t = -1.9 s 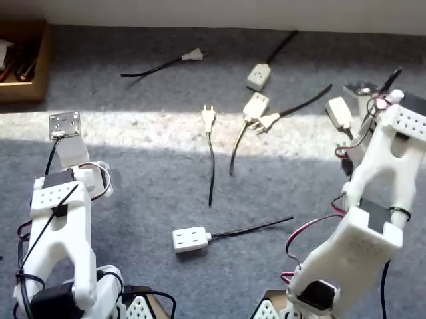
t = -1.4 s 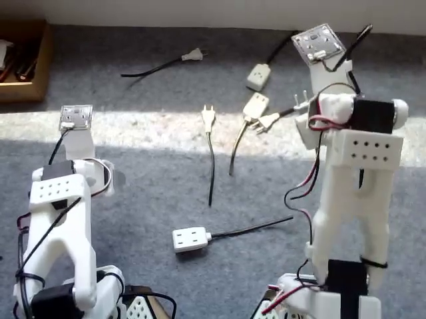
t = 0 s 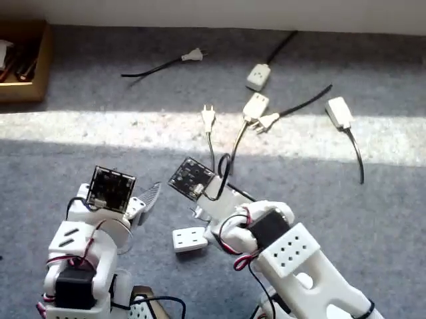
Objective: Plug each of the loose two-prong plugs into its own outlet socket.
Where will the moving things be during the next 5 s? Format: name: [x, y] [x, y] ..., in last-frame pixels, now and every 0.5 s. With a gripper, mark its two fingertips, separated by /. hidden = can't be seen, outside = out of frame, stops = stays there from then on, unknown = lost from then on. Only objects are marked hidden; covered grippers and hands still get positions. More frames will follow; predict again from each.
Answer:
white two-prong plug with black cord: [205, 215] [182, 217] [192, 201] [201, 205] [202, 208] [198, 206] hidden hidden hidden hidden hidden
left gripper: [115, 169]/[160, 183] [121, 166]/[176, 208] [119, 167]/[183, 193] [116, 167]/[179, 192] [118, 166]/[182, 193] [129, 168]/[191, 197] [115, 169]/[180, 194] [95, 169]/[164, 189] [75, 170]/[148, 184] stops
right gripper: [208, 226]/[217, 213] [187, 226]/[196, 213] [194, 213]/[203, 199] [201, 216]/[211, 202] [201, 219]/[211, 205] [197, 216]/[205, 203] [196, 222]/[202, 208] [197, 230]/[199, 216] [198, 237]/[196, 223] [200, 235]/[198, 220] [197, 242]/[194, 228]

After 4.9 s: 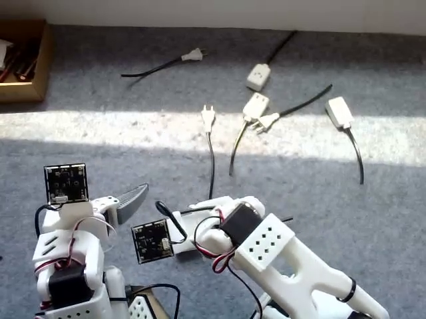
left gripper: [75, 170]/[148, 184] [75, 170]/[148, 184] [75, 170]/[148, 184] [75, 170]/[148, 184] [75, 170]/[148, 184] [76, 169]/[149, 184] [74, 170]/[148, 183] [71, 171]/[146, 181] [117, 176]/[172, 216] [148, 202]/[152, 267] [176, 216]/[176, 255]
right gripper: [198, 243]/[194, 228] [195, 241]/[192, 226] [192, 242]/[189, 227] [193, 242]/[189, 228] [197, 238]/[194, 224] [193, 237]/[191, 223] [206, 206]/[226, 171] [232, 154]/[289, 85] [304, 193]/[389, 180] [308, 241]/[392, 243] [307, 242]/[392, 246]

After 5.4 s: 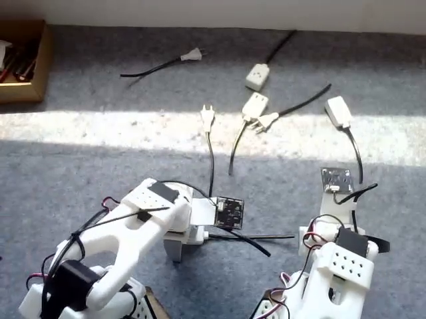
white two-prong plug with black cord: [198, 230] [200, 195] [202, 167] hidden hidden hidden hidden hidden hidden hidden hidden
white outlet socket with black cord: [189, 233] [189, 200] [188, 173] hidden hidden hidden hidden hidden hidden hidden hidden
left gripper: [178, 221]/[176, 261] [177, 190]/[176, 224] [176, 166]/[175, 193] outside outside outside outside [135, 86]/[157, 91] [202, 96]/[224, 104] [213, 109]/[253, 123] [212, 110]/[264, 132]
right gripper: [306, 244]/[389, 248] [304, 244]/[386, 247] [302, 245]/[384, 247] [302, 245]/[384, 247] [302, 245]/[384, 247] [303, 244]/[385, 247] [304, 244]/[387, 249] [313, 248]/[395, 260] [349, 269]/[421, 306] [352, 273]/[425, 311] [348, 270]/[425, 304]

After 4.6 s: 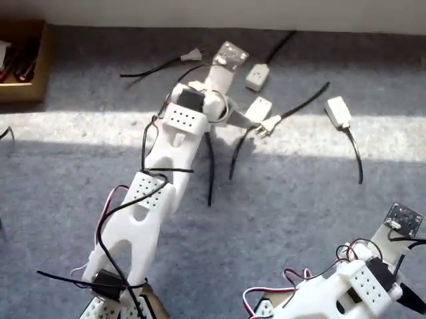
left gripper: [213, 112]/[257, 128] [212, 110]/[266, 134] [245, 121]/[298, 149] [255, 124]/[302, 148] [256, 119]/[289, 143] [223, 98]/[247, 119] [113, 67]/[136, 80] [143, 73]/[164, 80] [210, 90]/[229, 100] [216, 106]/[238, 120] [222, 121]/[247, 140]
right gripper: [351, 272]/[425, 310] [347, 270]/[425, 303] [351, 275]/[425, 313] [352, 276]/[425, 316] [352, 276]/[425, 316] [349, 273]/[424, 310] [342, 269]/[420, 298] [340, 269]/[418, 296] stops

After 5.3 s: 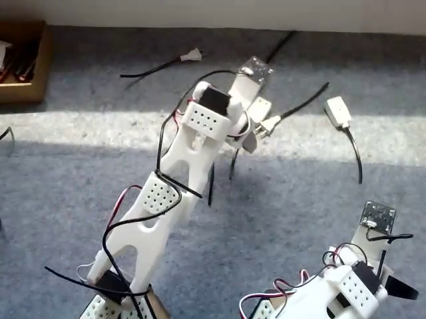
white outlet socket with black cord: [257, 112] [257, 111] [257, 110] hidden [181, 149] [180, 149] [178, 150] [181, 156] [185, 166] [185, 166] [185, 171]
left gripper: [225, 130]/[252, 152] [228, 130]/[247, 146] [231, 130]/[242, 139] [203, 118]/[212, 123] [159, 146]/[167, 153] [142, 157]/[153, 165] [141, 136]/[162, 144] [151, 146]/[173, 157] [162, 155]/[178, 175] [172, 151]/[177, 182] [184, 157]/[186, 192]

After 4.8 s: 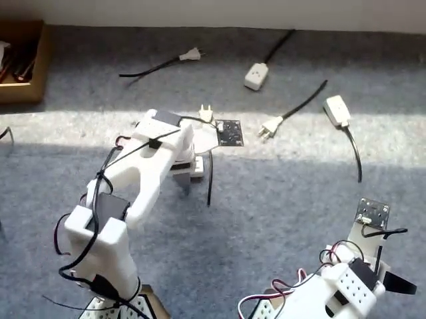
white outlet socket with black cord: [185, 167] [186, 176] [183, 209] [184, 206] stops
white two-prong plug with black cord: [274, 124] [274, 124] [274, 124] [274, 124] [274, 124] [274, 124] [274, 125] [274, 127] [276, 132] [278, 134] [278, 135]
left gripper: [182, 152]/[186, 193] [186, 165]/[184, 190] [182, 198]/[179, 223] [146, 165]/[158, 183] [112, 144]/[139, 156] [95, 170]/[132, 172] [96, 177]/[135, 174] [101, 180]/[139, 178] [104, 179]/[143, 181] stops
right gripper: [335, 267]/[417, 290] [335, 267]/[417, 290] [335, 267]/[417, 290] [328, 254]/[412, 270] [331, 227]/[412, 238] [350, 150]/[413, 158] [284, 115]/[357, 102] [279, 125]/[342, 131] [276, 121]/[324, 142] [274, 120]/[316, 149] [273, 121]/[313, 153]

